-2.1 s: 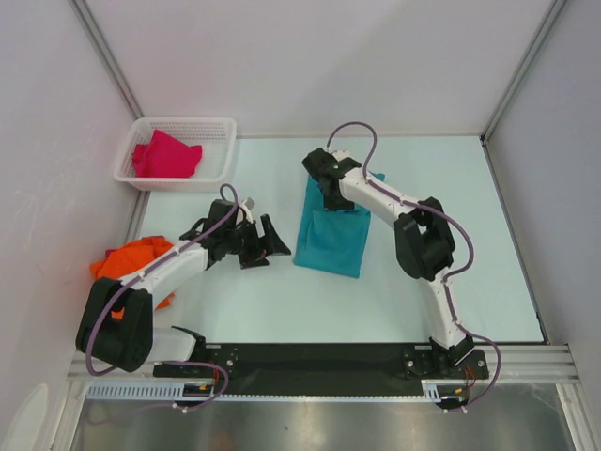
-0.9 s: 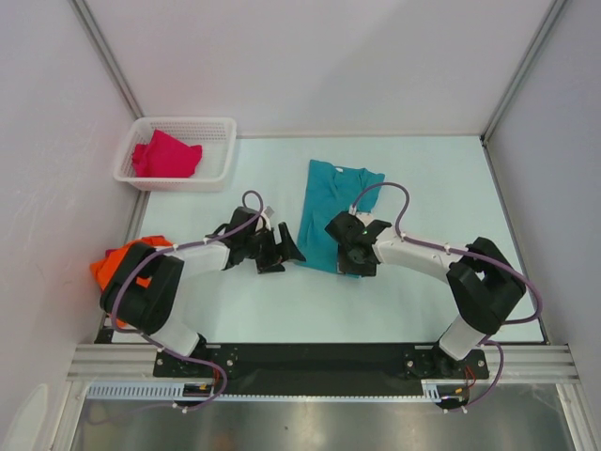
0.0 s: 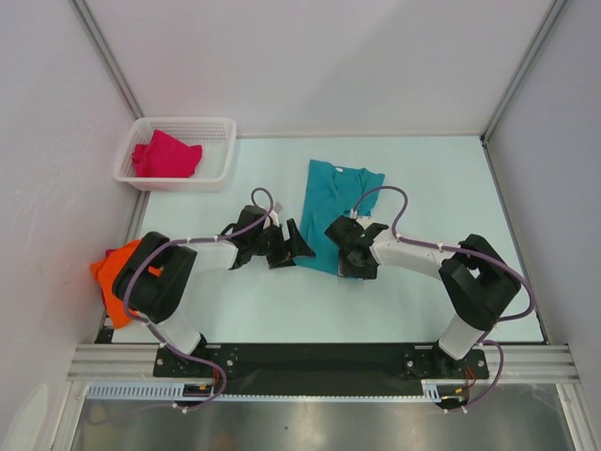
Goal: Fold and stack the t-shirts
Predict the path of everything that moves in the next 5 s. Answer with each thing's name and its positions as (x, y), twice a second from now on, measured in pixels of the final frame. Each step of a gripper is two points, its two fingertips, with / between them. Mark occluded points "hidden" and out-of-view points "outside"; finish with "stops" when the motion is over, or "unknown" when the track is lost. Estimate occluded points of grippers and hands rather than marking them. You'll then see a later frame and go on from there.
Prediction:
teal t-shirt: (337, 219) (337, 219) (337, 220) (327, 230) (323, 241) (324, 235) (325, 227) (330, 221) stops
robot's left gripper: (296, 263)/(314, 255) (297, 263)/(315, 255) (305, 265)/(305, 265) (300, 276)/(300, 276) (287, 278)/(287, 278) (301, 236)/(301, 236) (298, 214)/(298, 214) (288, 205)/(303, 198) (281, 208)/(303, 197) (276, 232)/(298, 221) (278, 239)/(300, 229)
robot's right gripper: (346, 276)/(363, 277) (346, 276)/(362, 277) (347, 276)/(357, 276) (346, 283)/(346, 283) (345, 283)/(345, 283) (350, 241)/(350, 241) (349, 216)/(349, 216) (357, 206)/(357, 206) (357, 206)/(372, 206) (347, 199)/(363, 199) (328, 187)/(344, 187)

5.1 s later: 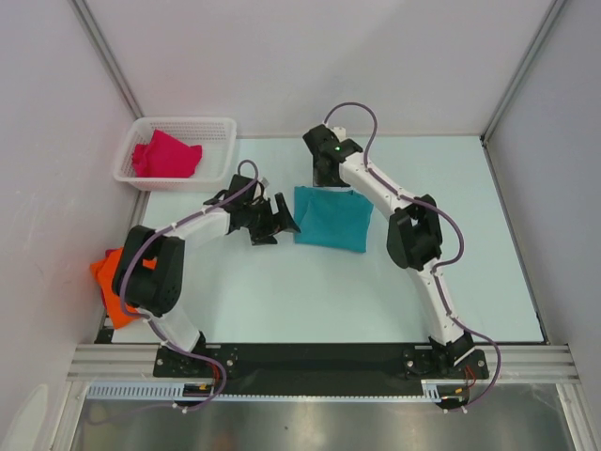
robot's left gripper: (278, 241)/(300, 231) (276, 254)/(299, 244) (276, 254)/(298, 244) (276, 254)/(298, 244) (276, 256)/(298, 246) (276, 254)/(298, 245) (277, 255)/(299, 245) (278, 255)/(300, 246) (276, 259)/(299, 249) (275, 259)/(297, 250) (269, 246)/(293, 237)
robot's right gripper: (324, 185)/(341, 185) (315, 194)/(332, 193) (315, 198)/(325, 197) (320, 202)/(320, 202) (313, 199)/(313, 199) (308, 192)/(314, 191) (312, 192)/(328, 189) (317, 195)/(333, 192) (328, 198)/(344, 197) (329, 184)/(345, 182) (337, 200)/(356, 202)

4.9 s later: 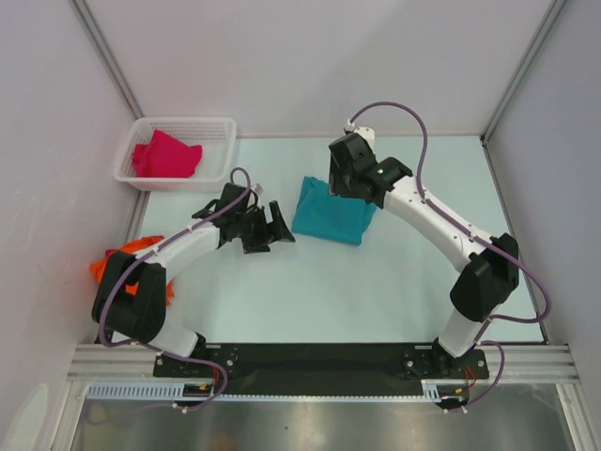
teal t-shirt: (333, 211) (333, 211) (333, 211) (333, 211) (333, 211) (333, 211) (343, 212) (339, 215) (225, 189) (180, 225) (152, 218)
robot's left gripper: (270, 249)/(293, 240) (268, 247)/(291, 238) (270, 242)/(294, 233) (267, 240)/(288, 229) (269, 235)/(287, 220) (278, 234)/(292, 217) (326, 231)/(340, 216) (336, 232)/(336, 232) (226, 177)/(226, 177) (174, 204)/(174, 204) (150, 195)/(150, 195)
robot's right gripper: (335, 188)/(354, 189) (336, 206)/(355, 208) (337, 208)/(356, 209) (339, 207)/(358, 208) (348, 205)/(367, 206) (349, 214)/(368, 213) (352, 203)/(373, 203) (352, 192)/(374, 192) (361, 200)/(383, 200) stops

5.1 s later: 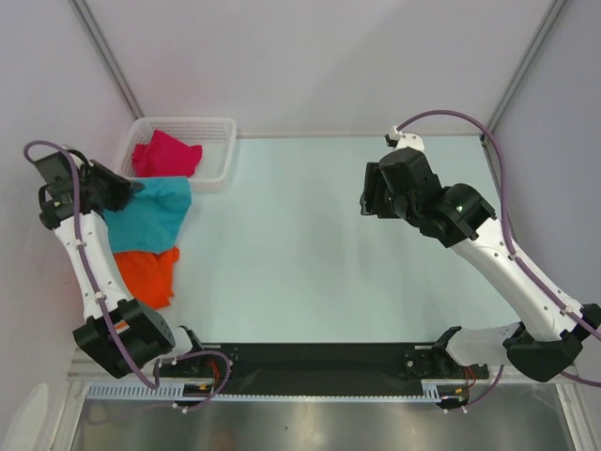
teal t-shirt: (146, 215) (133, 212) (128, 219) (112, 190) (133, 224) (151, 232) (163, 241) (167, 255) stops
robot's left gripper: (141, 186)/(141, 186) (129, 190)/(129, 190) (124, 205)/(124, 205) (103, 162)/(103, 162) (128, 203)/(128, 203) (150, 222)/(150, 222) (162, 239)/(162, 239) (160, 257)/(170, 229) (148, 254)/(161, 223) (156, 216)/(167, 190) (153, 199)/(163, 175)
robot's right gripper: (362, 200)/(382, 200) (364, 195)/(385, 195) (366, 199)/(387, 199) (365, 194)/(385, 195) (370, 198)/(391, 199) (383, 211)/(404, 211) (408, 220)/(430, 221) (411, 225)/(432, 225) (410, 227)/(431, 228) (392, 224)/(411, 225) (388, 224)/(406, 225)

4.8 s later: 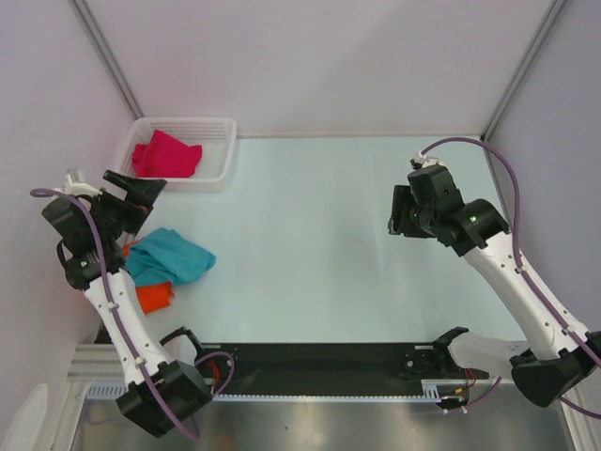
robot's left gripper: (151, 204)/(163, 181) (168, 228)/(175, 200) (152, 254)/(158, 222) (148, 231)/(159, 203) (168, 240)/(195, 221) (144, 269)/(178, 253) (125, 280)/(158, 261) (118, 286)/(145, 262) (120, 288)/(146, 263) (123, 288)/(145, 264) (134, 273)/(134, 273)
robot's right gripper: (390, 224)/(409, 226) (386, 223)/(404, 225) (384, 225)/(403, 227) (345, 222)/(362, 224) (254, 254)/(266, 255) (241, 264)/(250, 269) (253, 268)/(261, 274) (262, 268)/(270, 272) (264, 271)/(273, 275) stops

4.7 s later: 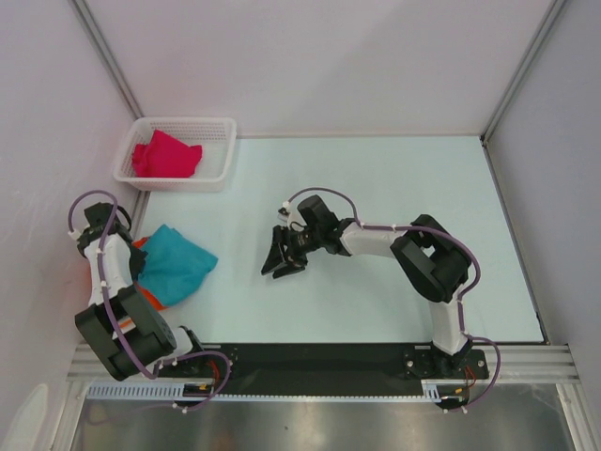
teal t-shirt: (175, 265) (167, 261) (160, 256) (153, 251) (147, 234) (142, 245) (139, 261) (145, 272) stops
robot's left gripper: (136, 276)/(136, 276) (125, 265)/(125, 265) (102, 262)/(102, 262) (113, 240)/(113, 240) (114, 210)/(114, 210) (84, 238)/(84, 238) (94, 257)/(94, 257) (89, 276)/(99, 238) (138, 250)/(150, 220) (123, 275)/(132, 242) (115, 289)/(123, 255)
robot's right gripper: (262, 273)/(273, 276) (260, 276)/(271, 279) (261, 277)/(272, 280) (263, 277)/(274, 279) (263, 277)/(274, 278) (264, 280)/(275, 281) (267, 285)/(278, 286) (271, 290)/(282, 291) stops

